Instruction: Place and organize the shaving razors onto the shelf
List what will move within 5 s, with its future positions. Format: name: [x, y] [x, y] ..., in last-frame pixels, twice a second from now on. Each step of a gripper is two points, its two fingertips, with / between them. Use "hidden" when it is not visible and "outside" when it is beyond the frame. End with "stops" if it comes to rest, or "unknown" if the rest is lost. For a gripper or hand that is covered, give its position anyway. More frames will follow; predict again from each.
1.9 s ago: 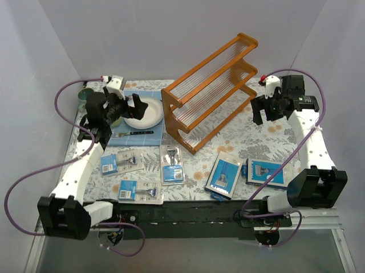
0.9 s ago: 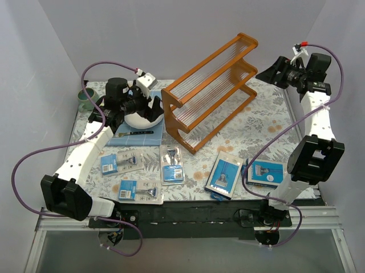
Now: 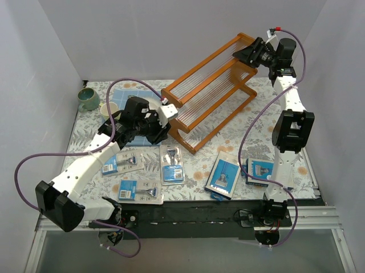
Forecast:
wooden shelf rack: [209, 93] [212, 94] [220, 95] [227, 94] [220, 97] [220, 97] [228, 90] [230, 85] [230, 85] [231, 86] [232, 87]
robot's left gripper: [165, 132]/[168, 137] [171, 127]/[174, 131] [172, 111]/[174, 113] [164, 82]/[167, 83] [160, 94]/[161, 95] [175, 112]/[176, 112] [181, 93]/[182, 93] [179, 91]/[189, 98] [170, 104]/[182, 112] [171, 102]/[183, 110] [172, 101]/[185, 108]
robot's right gripper: [233, 54]/[238, 58] [232, 58]/[232, 59] [245, 64]/[245, 67] [253, 64]/[256, 68] [238, 77]/[245, 80] [241, 87]/[249, 88] [267, 68]/[278, 68] [281, 56]/[295, 56] [283, 54]/[292, 54] [288, 58]/[292, 58] [287, 63]/[296, 62]

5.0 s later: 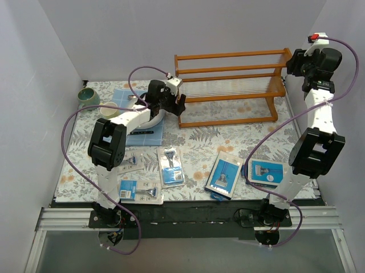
blue razor box: [224, 176] [224, 176] [224, 176] [224, 176] [220, 169] [216, 161] [215, 159] [215, 157] [215, 156] stops
robot's left gripper: [172, 101]/[185, 108] [158, 105]/[175, 115] [169, 135]/[183, 142] [173, 144]/[185, 152] [171, 145]/[184, 154] [172, 144]/[185, 153] [180, 147]/[192, 155] [184, 160]/[195, 164] [192, 169]/[199, 167] [199, 171]/[204, 169] [202, 180]/[207, 178]
robot's right gripper: [286, 63]/[297, 62] [294, 79]/[312, 80] [229, 144]/[239, 140] [222, 162]/[229, 152] [224, 163]/[230, 154] [213, 142]/[219, 134] [220, 146]/[231, 140] [229, 153]/[238, 152] [225, 167]/[232, 166] [236, 163]/[245, 165] [236, 164]/[244, 167]

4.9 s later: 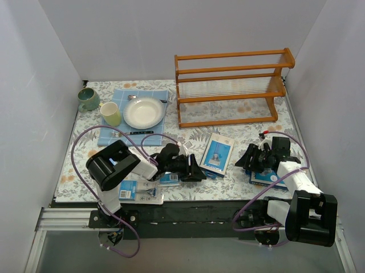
blue razor box: [217, 155] [217, 152] [217, 150] [217, 144] [206, 138] [198, 133] [202, 129] [203, 130] [202, 130] [195, 127] [194, 122]
robot's left gripper: [201, 179]/[206, 177] [206, 176]/[210, 173] [208, 170]/[209, 170] [215, 158]/[216, 158] [198, 151]/[198, 151] [188, 147]/[189, 147] [185, 140]/[185, 140] [186, 138]/[187, 137] [186, 139]/[187, 138] [183, 141]/[185, 139] [193, 141]/[195, 140]
robot's right gripper: [236, 164]/[243, 167] [233, 164]/[241, 168] [227, 161]/[234, 170] [227, 157]/[234, 165] [229, 153]/[239, 158] [231, 158]/[241, 161] [230, 160]/[241, 163] [221, 148]/[222, 147] [218, 137]/[218, 137] [209, 125]/[210, 124] [206, 127]/[209, 125]

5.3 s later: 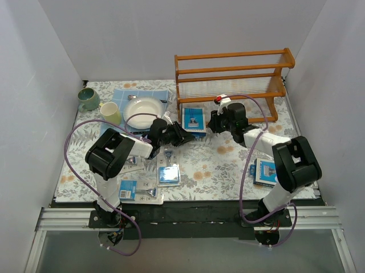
blue razor box: [277, 174] [277, 174] [277, 174] [277, 174] [277, 174] [277, 174] [271, 172] [244, 163] [223, 157] [224, 157] [228, 156]
robot's left gripper: [193, 138]/[195, 136] [192, 138]/[197, 135] [182, 141]/[186, 138] [173, 140]/[177, 137] [173, 142]/[179, 139] [180, 152]/[185, 154] [185, 147]/[191, 151] [180, 150]/[186, 155] [181, 153]/[187, 157] [195, 170]/[200, 173] [215, 165]/[220, 167]
robot's right gripper: [208, 124]/[212, 123] [212, 133]/[212, 133] [201, 136]/[201, 136] [201, 127]/[201, 127] [221, 135]/[228, 128] [262, 167]/[271, 158] [268, 178]/[275, 173] [238, 169]/[239, 161] [221, 159]/[227, 147] [228, 162]/[238, 161] [229, 177]/[236, 180]

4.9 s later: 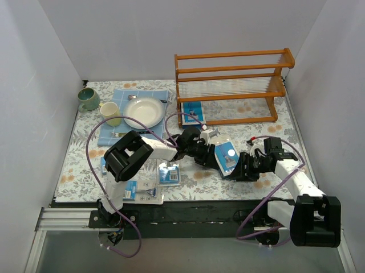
blue razor box: [227, 156] [231, 156] [231, 151] [229, 150] [227, 148] [227, 149] [225, 151] [224, 151] [227, 148] [234, 138] [247, 125]
robot's left gripper: [214, 166]/[219, 168] [215, 162]/[220, 164] [213, 157]/[218, 160] [212, 162]/[220, 164] [215, 169]/[224, 165] [221, 167]/[227, 162] [218, 167]/[221, 165] [216, 167]/[219, 165] [217, 167]/[221, 164] [213, 162]/[219, 163] [205, 162]/[212, 165]
robot's right gripper: [229, 177]/[236, 179] [241, 171]/[248, 175] [240, 173]/[246, 179] [238, 170]/[240, 172] [235, 166]/[235, 166] [234, 165]/[236, 169] [236, 163]/[239, 172] [236, 160]/[238, 170] [237, 161]/[238, 166] [249, 148]/[250, 152] [263, 133]/[264, 137]

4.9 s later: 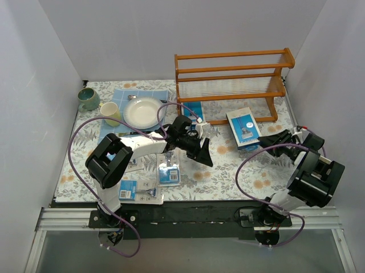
blue razor box: [244, 128] [256, 117] [260, 113] stops
robot's left gripper: [207, 163]/[213, 165] [203, 164]/[209, 167] [204, 166]/[210, 168] [207, 163]/[213, 165] [202, 150]/[207, 156] [155, 116]/[171, 122] [132, 119]/[150, 120] [132, 118]/[149, 118] [134, 120]/[149, 119] [134, 120]/[150, 119] [134, 124]/[149, 123]
robot's right gripper: [259, 138]/[260, 142] [272, 125]/[273, 129] [273, 119]/[274, 126] [268, 122]/[271, 136] [261, 145]/[261, 145] [255, 123]/[255, 123] [254, 128]/[254, 128] [252, 126]/[252, 126] [251, 122]/[251, 122] [240, 120]/[240, 120] [246, 115]/[246, 115]

